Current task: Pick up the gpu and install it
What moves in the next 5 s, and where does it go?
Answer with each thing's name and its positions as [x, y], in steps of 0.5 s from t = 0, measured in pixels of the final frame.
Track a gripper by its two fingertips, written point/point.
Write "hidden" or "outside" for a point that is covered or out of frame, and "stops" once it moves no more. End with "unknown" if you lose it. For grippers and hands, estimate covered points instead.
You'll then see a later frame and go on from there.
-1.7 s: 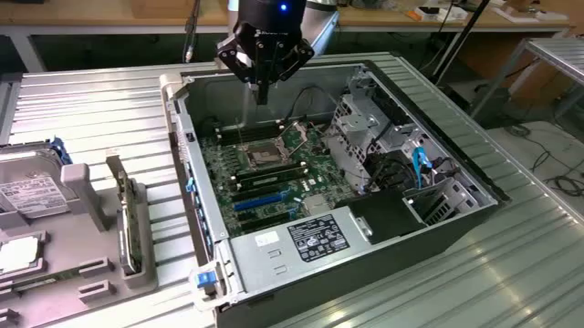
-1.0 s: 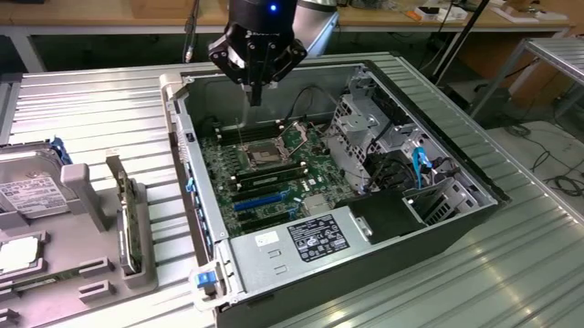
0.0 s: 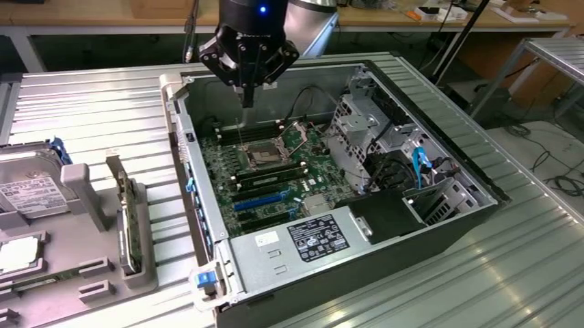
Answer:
gripper: [294, 111]/[293, 111] [289, 111]/[288, 111] [283, 112]/[283, 112] [278, 112]/[278, 112] [276, 113]/[275, 113] [272, 113]/[271, 113] [267, 113]/[266, 113] [262, 114]/[262, 114] [258, 114]/[258, 114] [254, 115]/[253, 115] [247, 115]/[247, 115]

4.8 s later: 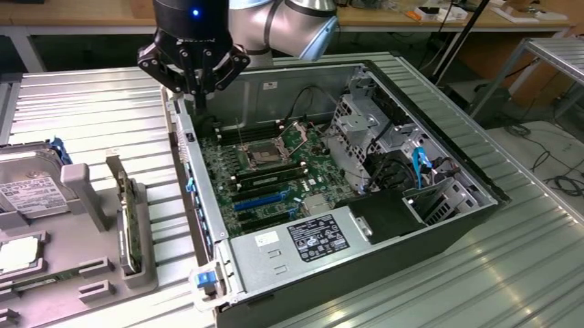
gripper: [249, 115]/[249, 115] [244, 116]/[244, 116] [242, 116]/[242, 116] [239, 117]/[238, 117] [234, 117]/[233, 117] [229, 118]/[229, 118] [225, 118]/[224, 118] [221, 119]/[220, 119] [215, 119]/[215, 119] [211, 120]/[210, 120] [206, 120]/[205, 120]

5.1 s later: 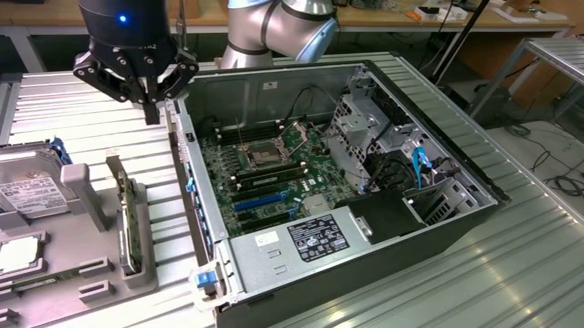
gripper: [204, 121]/[204, 121] [199, 121]/[199, 121] [194, 122]/[193, 122] [189, 124]/[188, 124] [182, 127]/[181, 127] [176, 129]/[175, 129] [168, 134]/[168, 134] [166, 135]/[165, 135] [166, 135]/[165, 135] [166, 135]/[165, 135] [178, 134]/[152, 135]

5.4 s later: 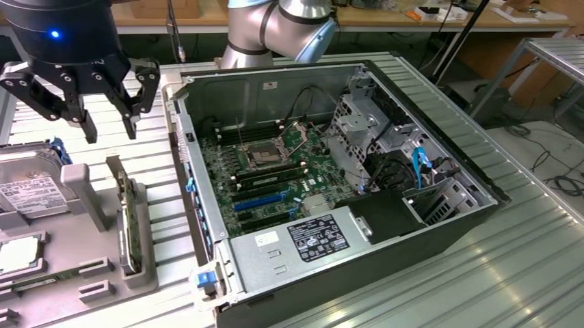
gripper: [181, 133]/[149, 134] [184, 133]/[146, 134] [184, 138]/[146, 139] [185, 149]/[146, 151] [183, 159]/[144, 161] [181, 166]/[143, 168] [181, 171]/[144, 173] [182, 175]/[145, 178] [182, 181]/[146, 183] [182, 185]/[146, 188] [181, 191]/[146, 194]

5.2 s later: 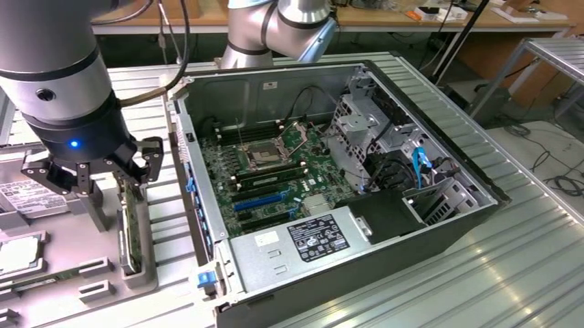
gripper: [181, 193]/[146, 196] [181, 197]/[146, 199] [181, 200]/[147, 203] [182, 207]/[147, 210] [181, 213]/[147, 216] [180, 218]/[146, 222] [180, 224]/[146, 228] [180, 226]/[147, 229] [180, 226]/[147, 230] [180, 226]/[147, 230] [175, 228]/[153, 230]

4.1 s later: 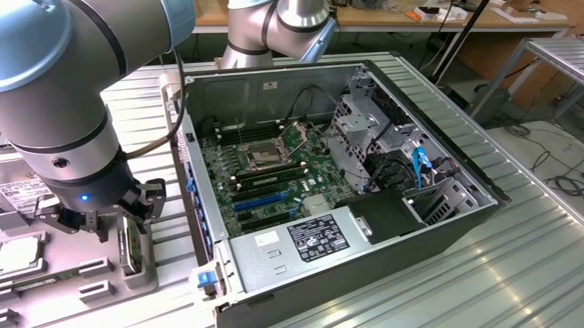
gripper: [180, 226]/[147, 230] [180, 227]/[147, 230] [175, 228]/[153, 230] [176, 227]/[154, 230] [176, 227]/[155, 230] stops

